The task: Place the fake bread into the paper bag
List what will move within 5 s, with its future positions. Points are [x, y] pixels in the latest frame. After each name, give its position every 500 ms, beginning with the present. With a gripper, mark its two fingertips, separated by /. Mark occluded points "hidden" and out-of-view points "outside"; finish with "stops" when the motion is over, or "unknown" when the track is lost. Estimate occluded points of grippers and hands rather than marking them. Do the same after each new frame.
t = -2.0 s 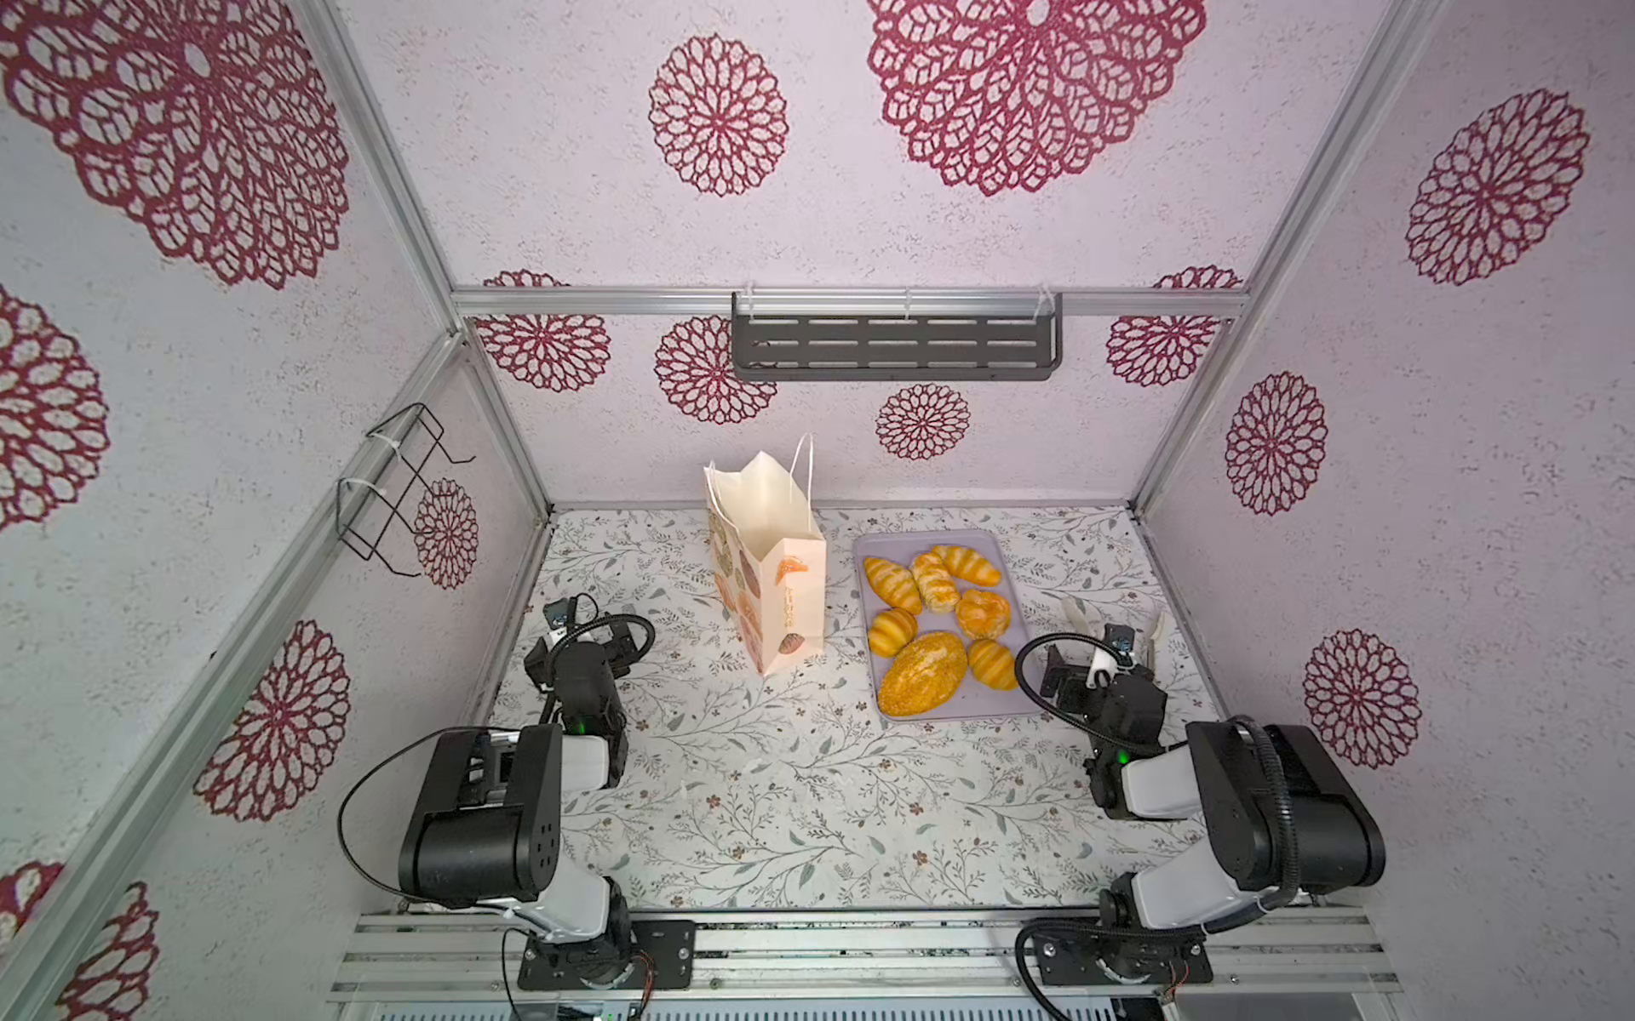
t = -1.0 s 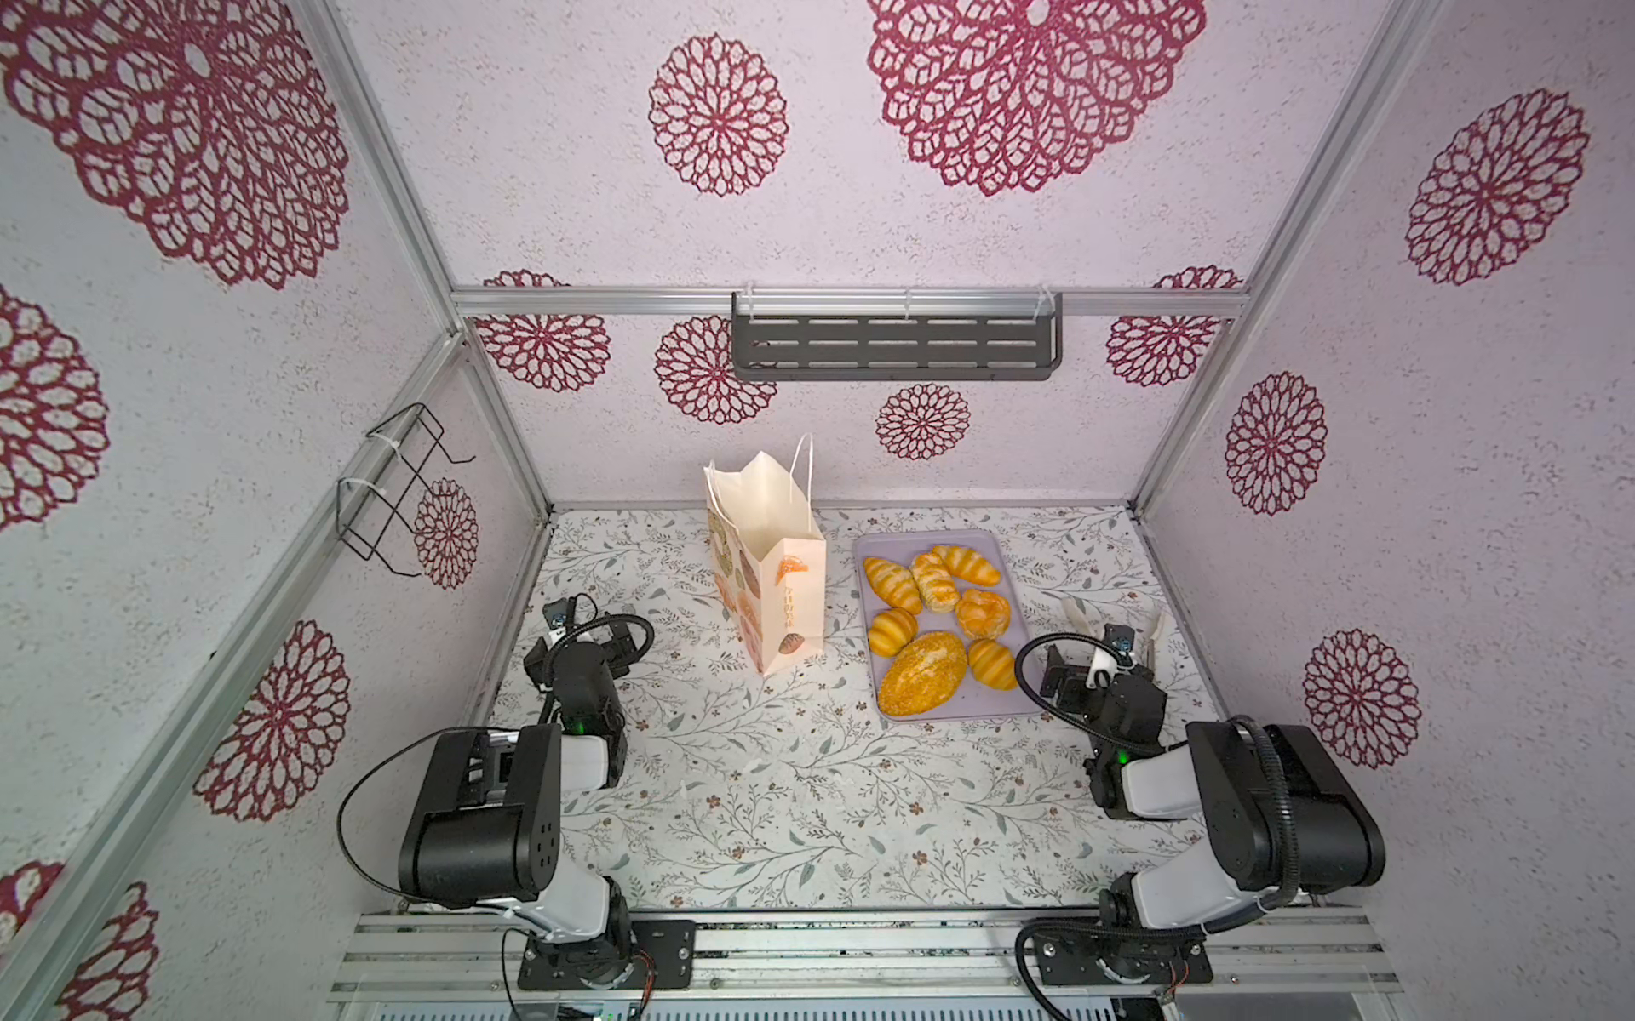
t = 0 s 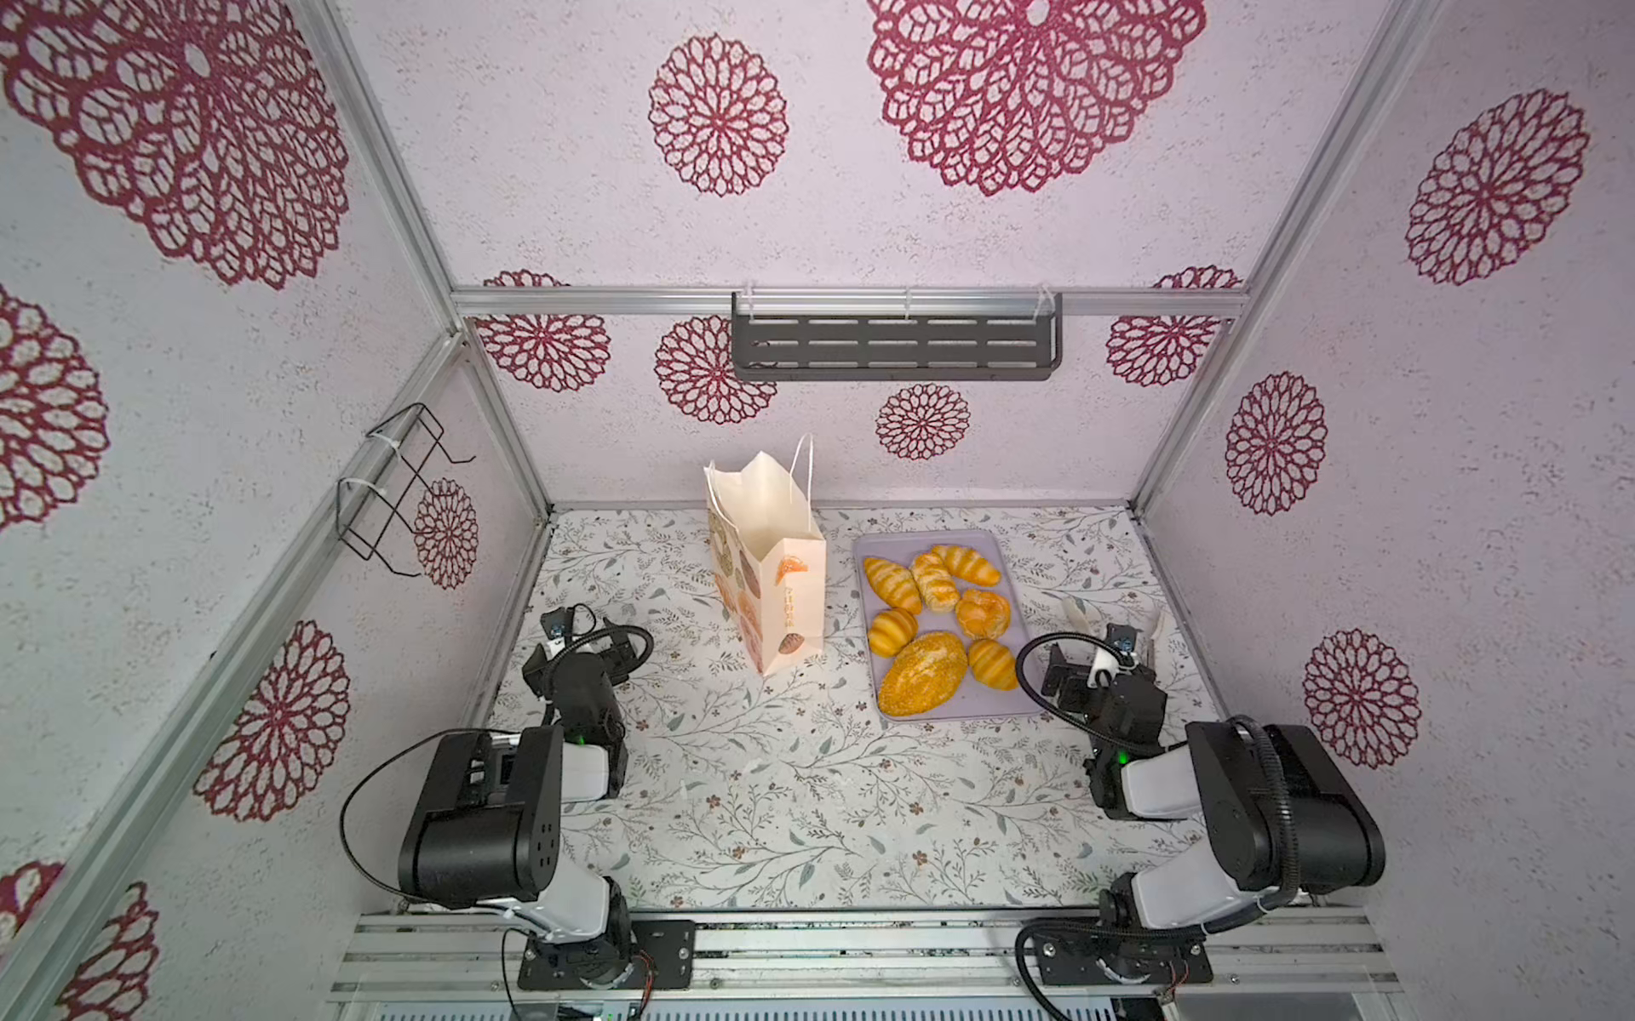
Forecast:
robot's left gripper: [541, 649]/[603, 624] [531, 659]/[594, 628] [484, 636]/[540, 585] [507, 630]/[554, 573] [585, 614]/[627, 557] [656, 566]/[705, 513] [688, 560]/[746, 517] [683, 564]/[744, 528] [698, 556]/[744, 531] [719, 541]/[727, 537] [723, 539]/[724, 538]
robot's right gripper: [1054, 649]/[1117, 657] [1068, 640]/[1135, 652] [1084, 618]/[1150, 638] [1090, 607]/[1155, 632] [1098, 610]/[1165, 637] [1096, 613]/[1163, 640] [1088, 615]/[1154, 640] stops

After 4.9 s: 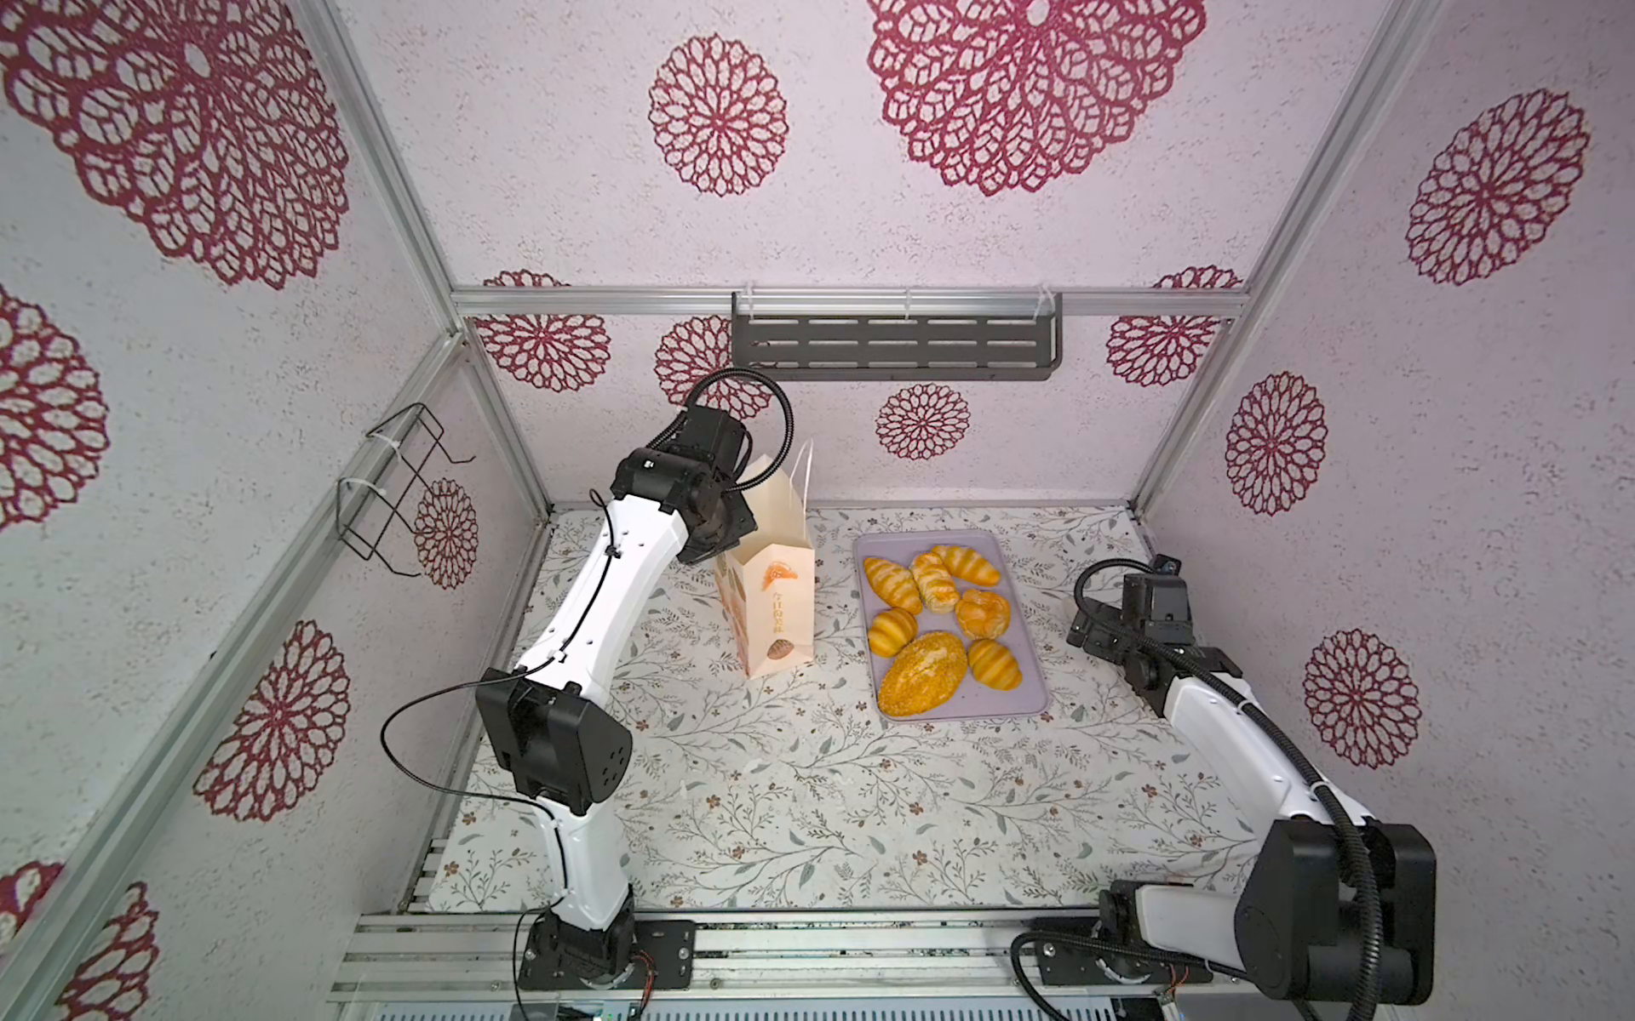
cream paper bag: [764, 567] [769, 567] [792, 574] [801, 577] [810, 580] stops
robot's left gripper: [722, 539]/[723, 538] [731, 541]/[733, 541] [752, 546]/[753, 546] [772, 552]/[773, 551] [768, 554]/[782, 550] [743, 551]/[779, 540] [724, 526]/[788, 505] [720, 506]/[756, 490] [742, 494]/[773, 479] [761, 493]/[763, 492] [754, 514]/[755, 513]
robot's right gripper: [1085, 619]/[1151, 644] [1086, 624]/[1154, 649] [1086, 626]/[1153, 652] [1086, 627]/[1153, 652] [1087, 628]/[1154, 654] [1085, 626]/[1153, 651] [1089, 623]/[1159, 646] [1096, 645]/[1171, 655] [1099, 651]/[1174, 661] [1108, 651]/[1184, 663] [1120, 661]/[1196, 666]

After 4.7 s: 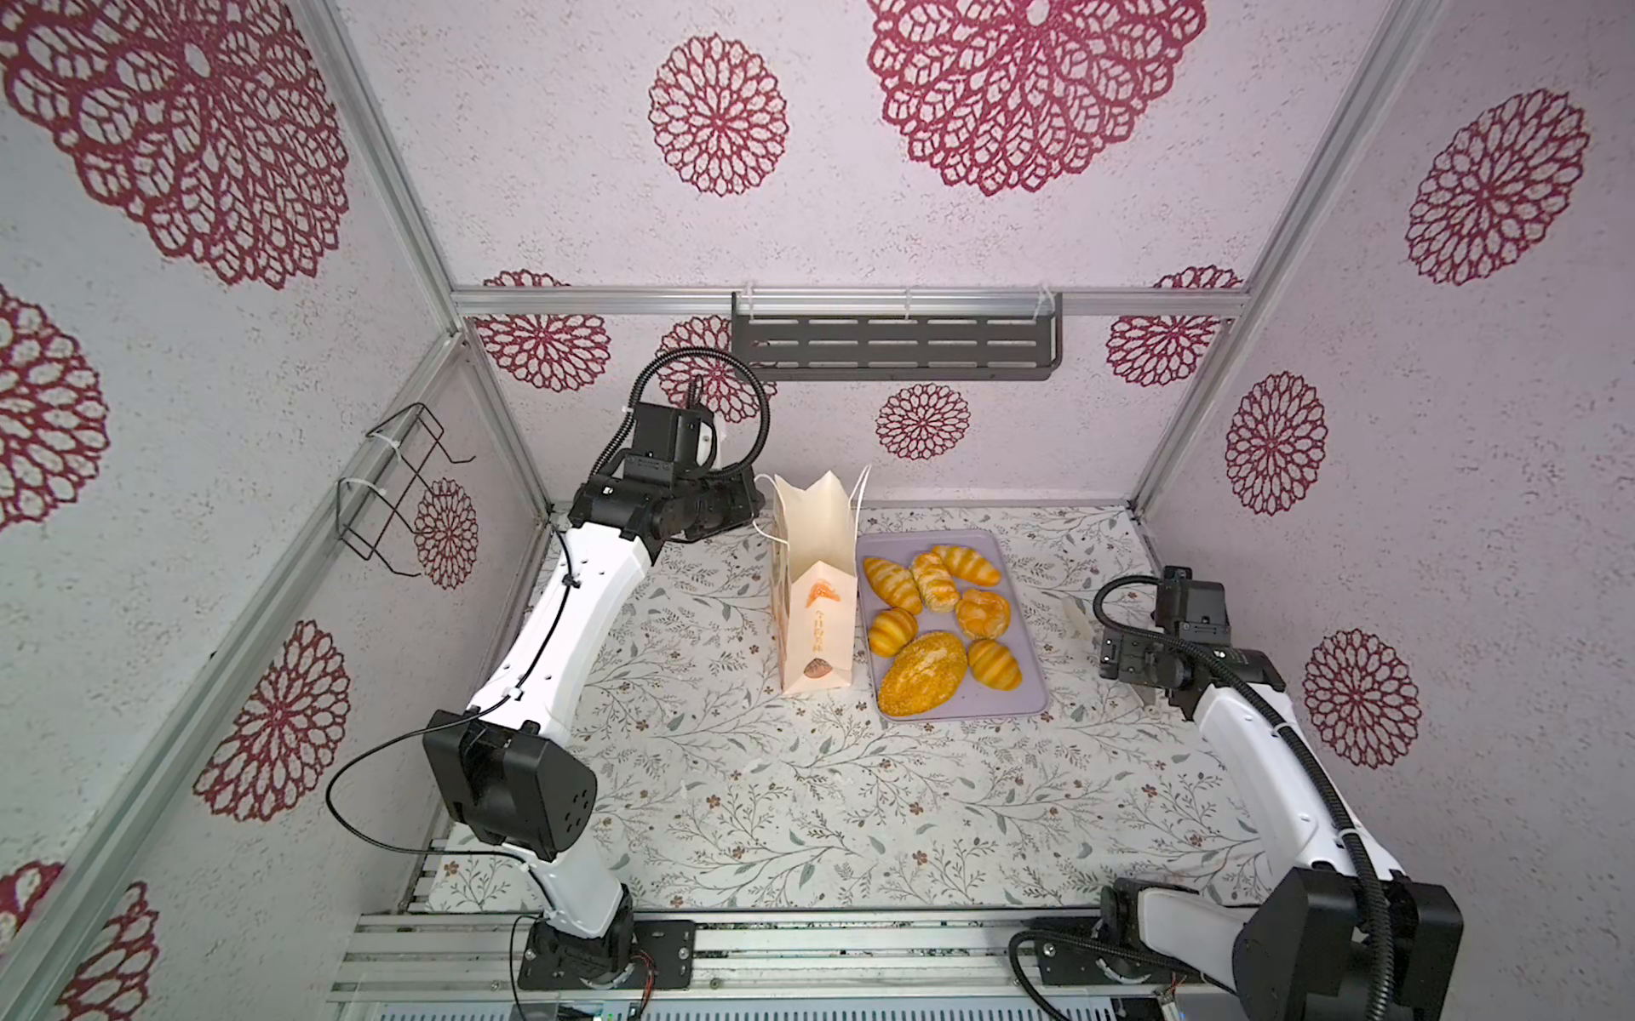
tongs with white tips: [1127, 648] [1127, 648] [1127, 648] [1127, 648] [1127, 648] [1126, 648] [1124, 644] [1120, 631] [1113, 615] [1090, 619] [1055, 648]
robot's right gripper: [1116, 653]/[1193, 665] [1118, 649]/[1191, 652] [1103, 655]/[1171, 655] [1099, 664]/[1164, 663] [1099, 669]/[1162, 668] [1100, 664]/[1154, 664] [1102, 658]/[1143, 660] [1098, 649]/[1137, 659] [1093, 623]/[1131, 636] [1068, 633]/[1105, 643] [1038, 668]/[1074, 673]

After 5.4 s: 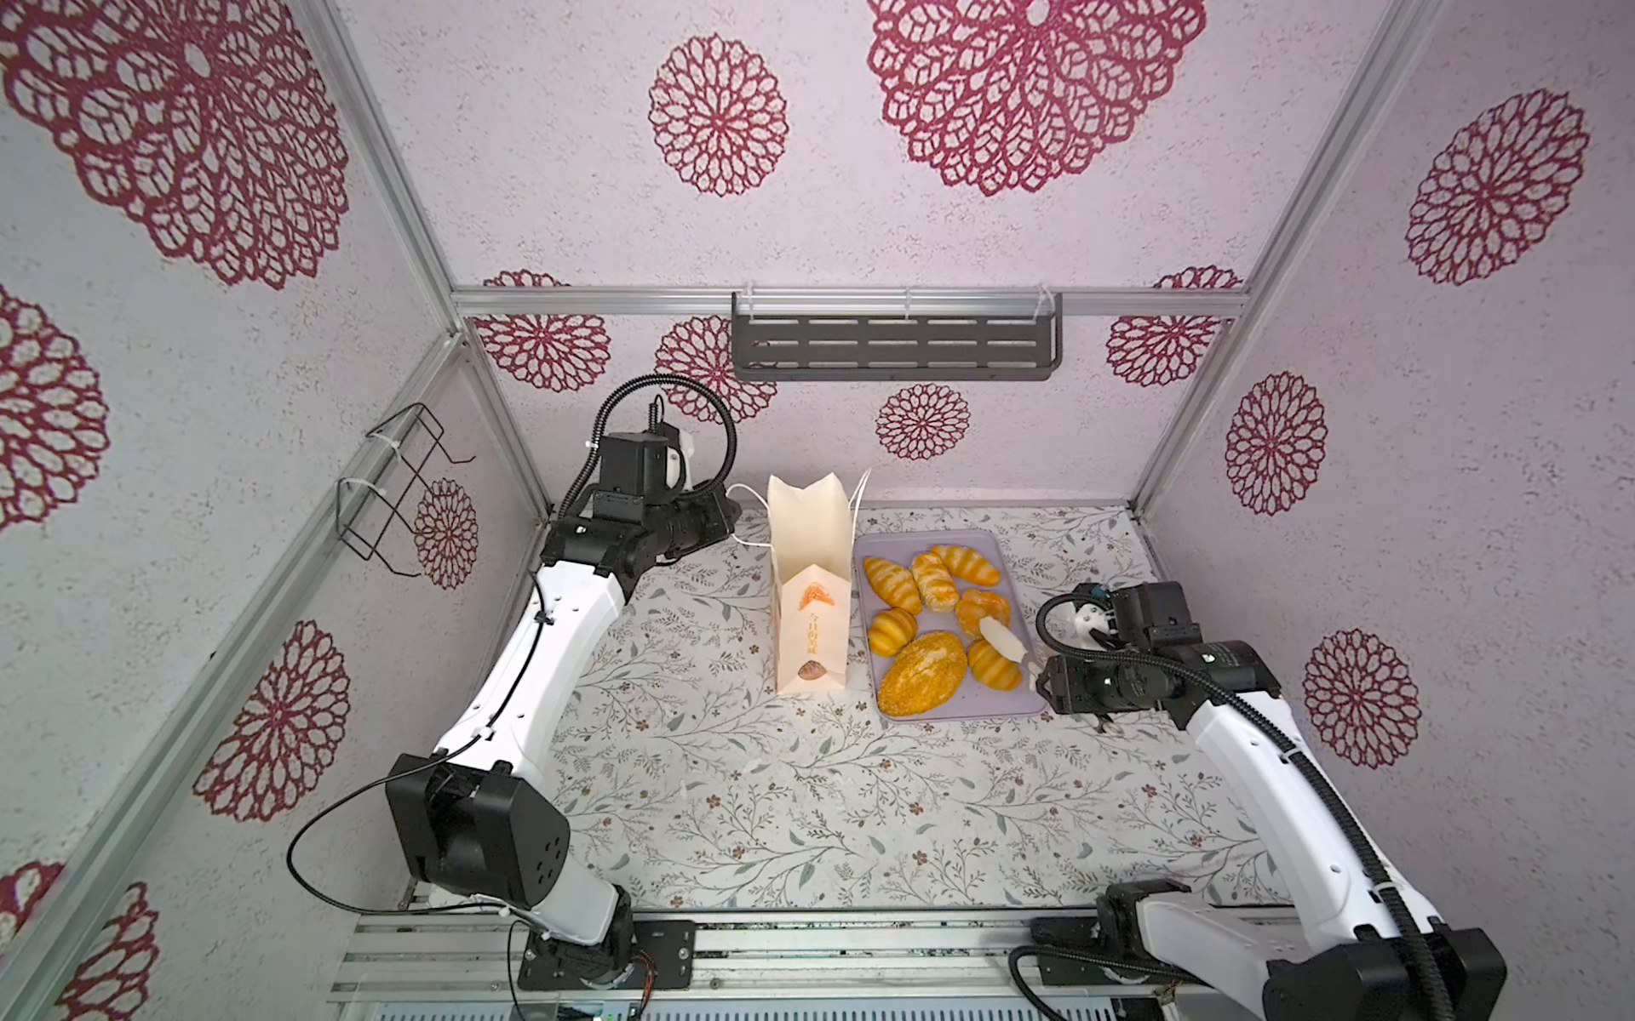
large oval bread loaf: [922, 674] [922, 674] [922, 674] [922, 674] [922, 674] [922, 674] [919, 666] [917, 660] [924, 640] [931, 615] [949, 551]
tongs with white tips: [1053, 669] [1019, 682] [994, 698] [978, 697] [978, 707] [968, 703] [959, 704] [963, 704] [970, 693] [977, 677] [990, 622]
robot's right gripper: [1038, 688]/[1075, 687] [1006, 699]/[1039, 705] [976, 717]/[1006, 728] [964, 716]/[992, 730] [962, 727]/[989, 741] [954, 723]/[979, 738] [947, 724]/[967, 736] [953, 724]/[964, 731] [963, 709]/[973, 715] [970, 697]/[979, 702] [983, 642]/[993, 648]

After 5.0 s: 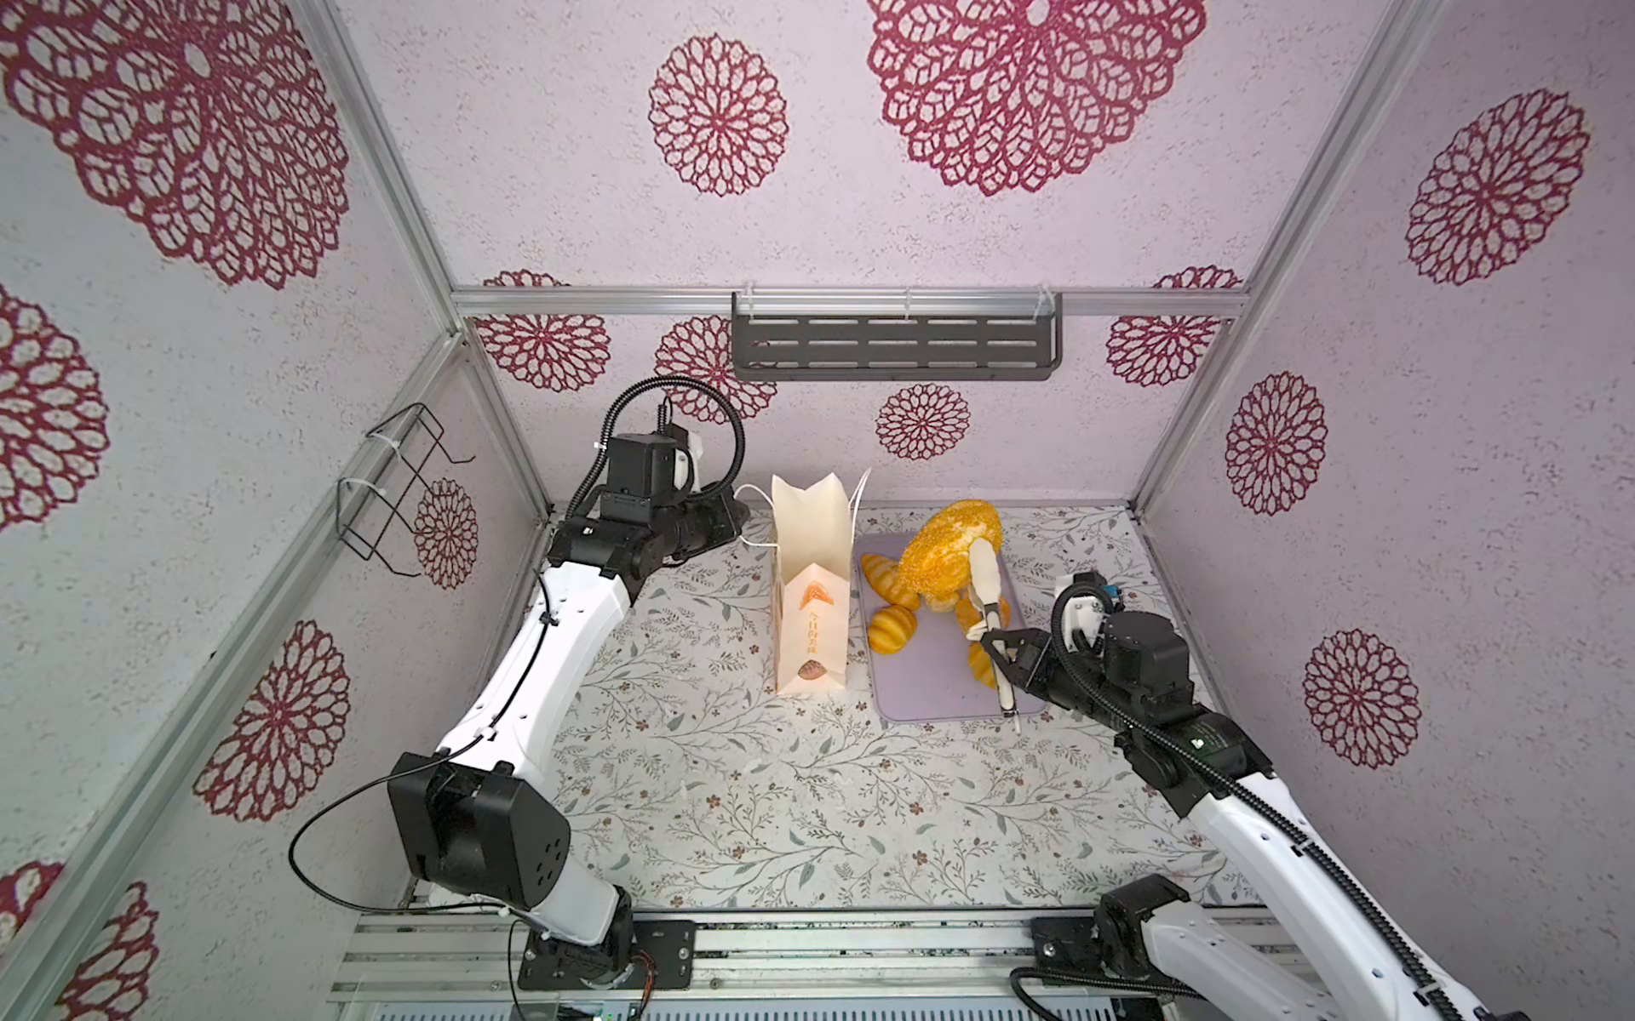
large oval bread loaf: [950, 546] [953, 497] [947, 444] [917, 422] [855, 435] [826, 459] [830, 476] [833, 491] [824, 508] [823, 522] hidden
tongs with white tips: [991, 618] [996, 573] [994, 527] [971, 508] [916, 515] [885, 536] [881, 550] [881, 562] [875, 575] stops
robot's right gripper: [984, 638]/[993, 644] [987, 591]/[997, 595] [984, 549]/[995, 552] [962, 527]/[974, 529] [905, 537]/[918, 536] [875, 555]/[889, 552] [877, 570]/[892, 565] [876, 579]/[893, 574] [871, 592]/[887, 586] [870, 604]/[886, 598] [863, 597]/[893, 586]

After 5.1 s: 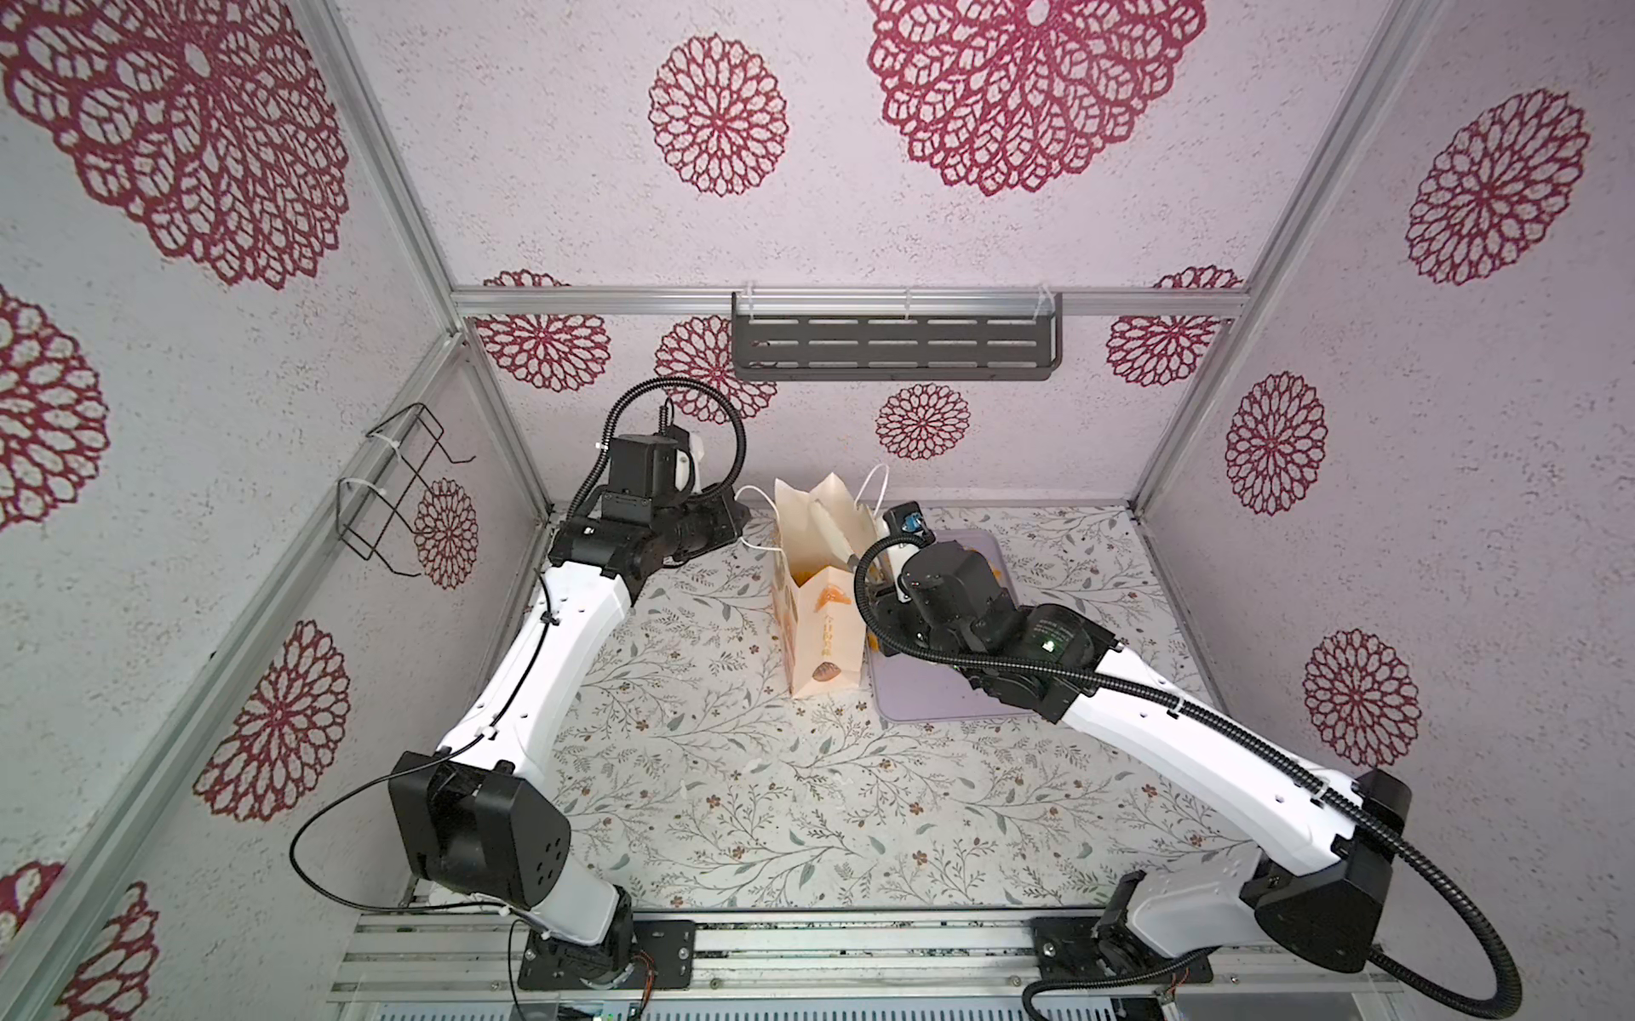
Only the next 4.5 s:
tongs with white tips: [869, 579] [871, 559] [895, 557] [935, 555] [986, 554] [1004, 597] [1007, 623] [1001, 656] [1007, 687] [1007, 693]
robot's right gripper: [863, 594]/[894, 584] [864, 579]/[894, 570] [881, 583]/[911, 575] [919, 585]/[949, 579] [975, 582]/[1007, 582] [997, 616]/[1030, 617] [997, 637]/[1035, 638] [996, 671]/[1037, 669] [998, 702]/[1043, 697] [1003, 716]/[1049, 710]

